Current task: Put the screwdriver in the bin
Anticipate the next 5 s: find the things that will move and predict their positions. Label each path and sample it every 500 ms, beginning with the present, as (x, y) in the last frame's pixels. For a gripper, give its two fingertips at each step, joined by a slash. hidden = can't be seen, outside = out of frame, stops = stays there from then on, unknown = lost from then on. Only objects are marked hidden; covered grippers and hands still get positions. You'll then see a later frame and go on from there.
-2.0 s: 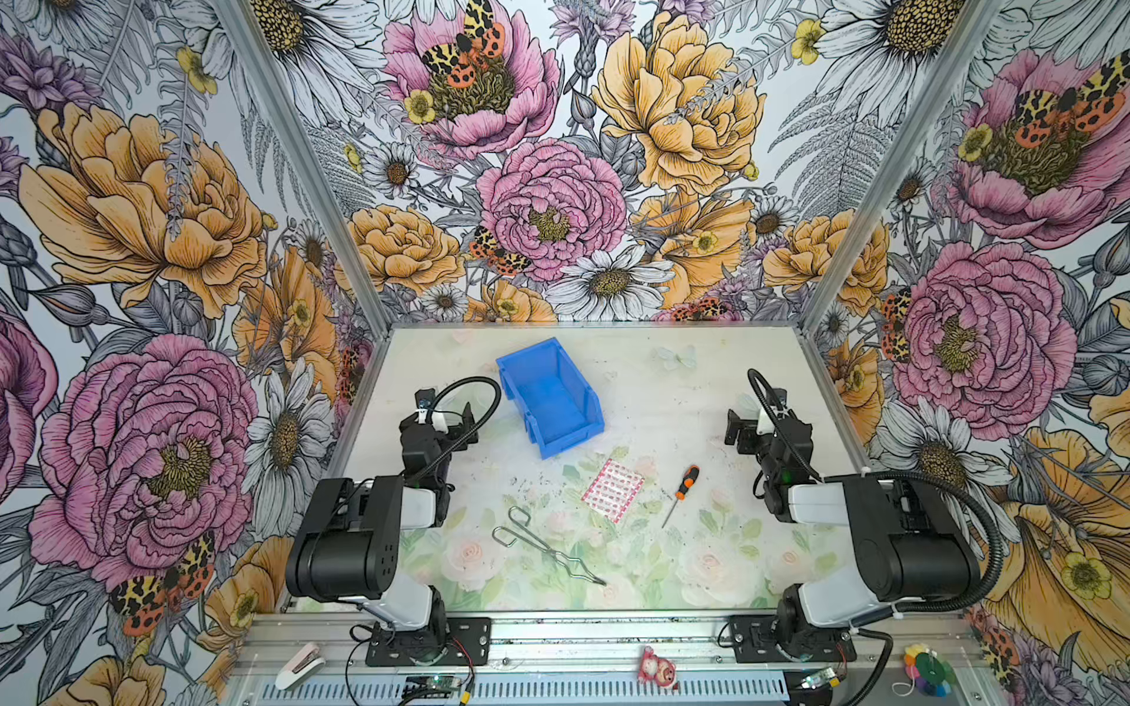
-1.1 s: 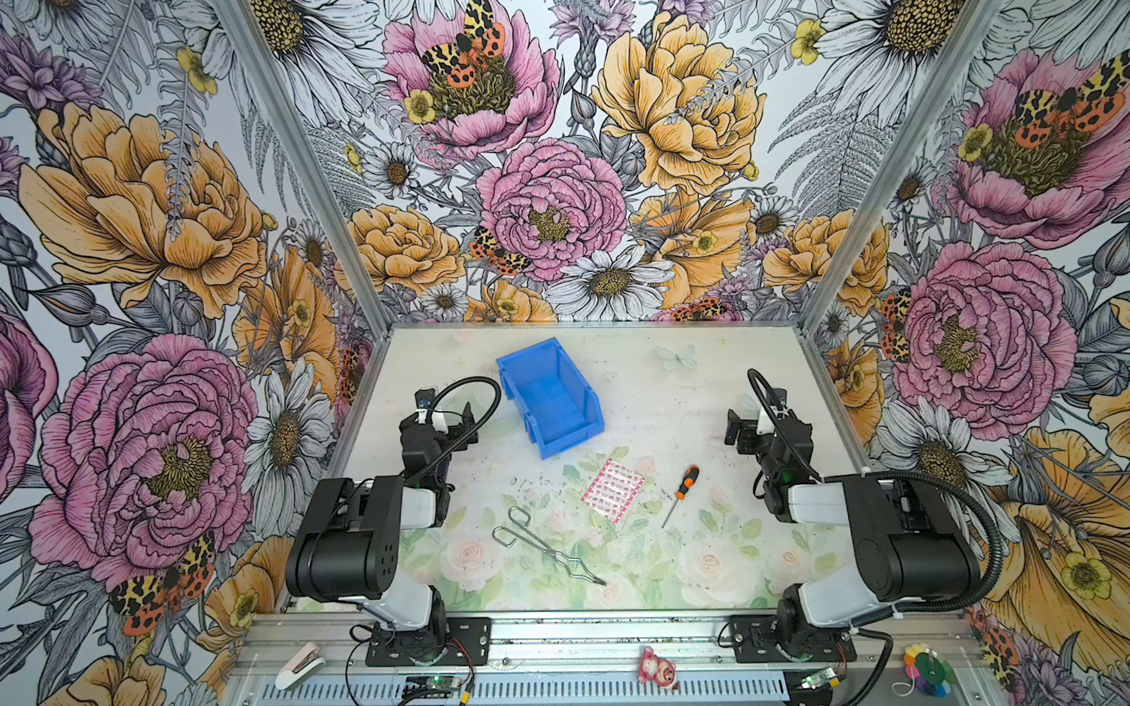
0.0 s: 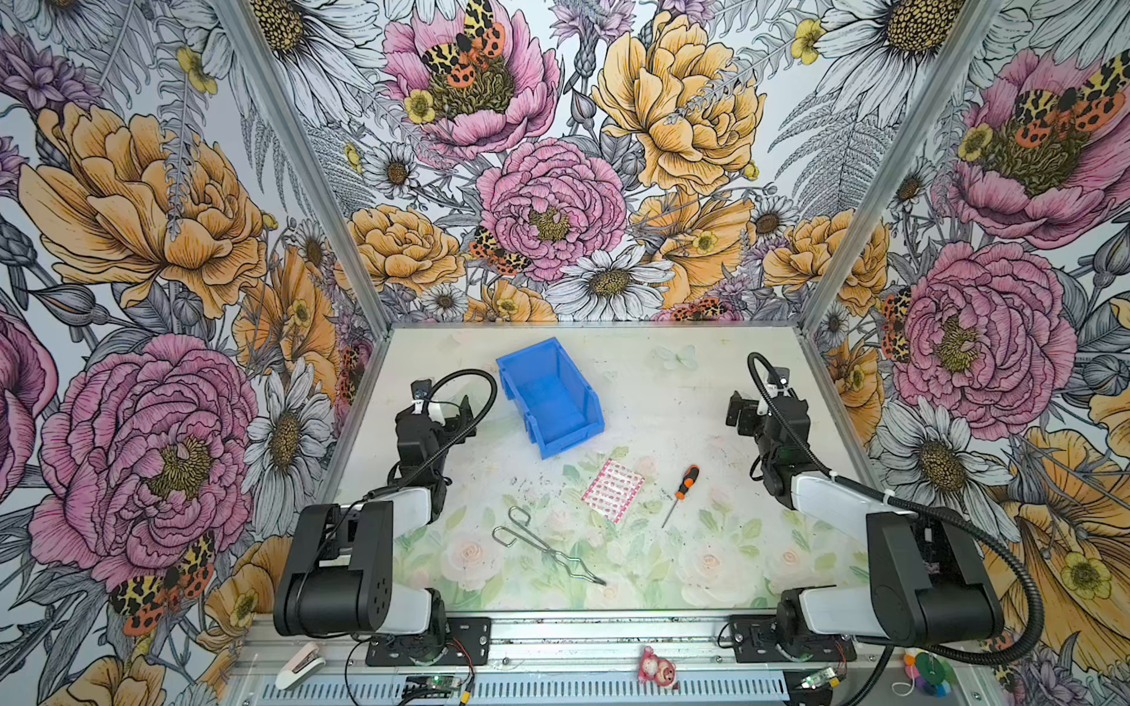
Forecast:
orange and black screwdriver: (682, 492) (682, 492) (682, 492) (682, 492) (682, 492) (690, 498) (658, 465) (614, 426) (573, 402) (551, 394) (549, 402)
left gripper: (434, 402)/(468, 401) (444, 398)/(477, 398) (478, 426)/(510, 430) (502, 464)/(533, 471) (504, 478)/(535, 485) (502, 474)/(534, 481) (488, 460)/(520, 466) (475, 449)/(508, 454) stops
right gripper: (733, 399)/(765, 401) (715, 415)/(746, 418) (687, 445)/(717, 448) (673, 472)/(703, 475) (677, 478)/(700, 481) (682, 480)/(698, 480) (647, 450)/(661, 448) (602, 414)/(616, 410) (561, 392)/(575, 386) (539, 385)/(553, 379) (537, 392)/(551, 387)

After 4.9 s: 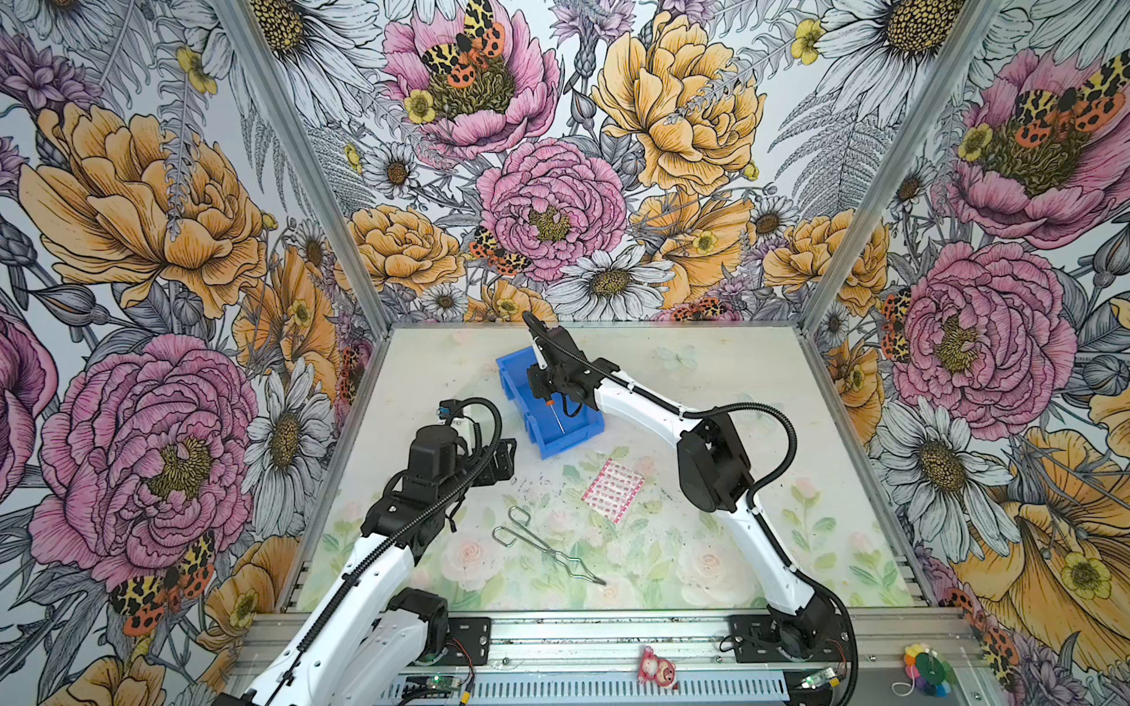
left gripper: (478, 454)/(512, 459) (479, 455)/(513, 460) (480, 455)/(514, 461) (480, 455)/(514, 461) (480, 455)/(514, 461) (480, 455)/(514, 461) (469, 451)/(503, 455) (454, 443)/(488, 445) (442, 439)/(476, 439) (437, 436)/(470, 436) (436, 426)/(470, 426)
right gripper: (537, 390)/(551, 385) (538, 397)/(552, 391) (539, 402)/(553, 397) (539, 405)/(555, 399) (538, 408)/(559, 400) (540, 402)/(566, 394) (570, 414)/(598, 409) (622, 426)/(651, 424) (704, 439)/(735, 439) (752, 452)/(783, 454) (757, 454)/(789, 455)

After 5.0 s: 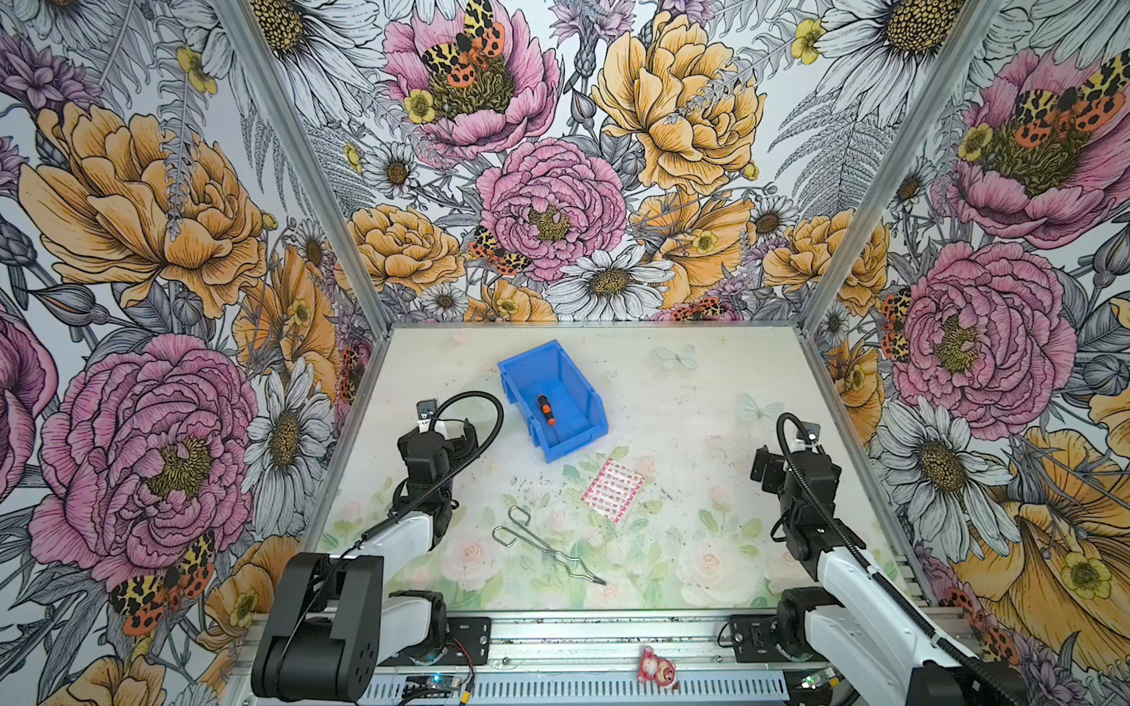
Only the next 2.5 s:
left gripper: (436, 425)/(470, 425) (436, 409)/(470, 409) stops
right gripper: (757, 454)/(789, 455) (744, 440)/(776, 442) (741, 428)/(772, 430) (738, 419)/(769, 420) stops

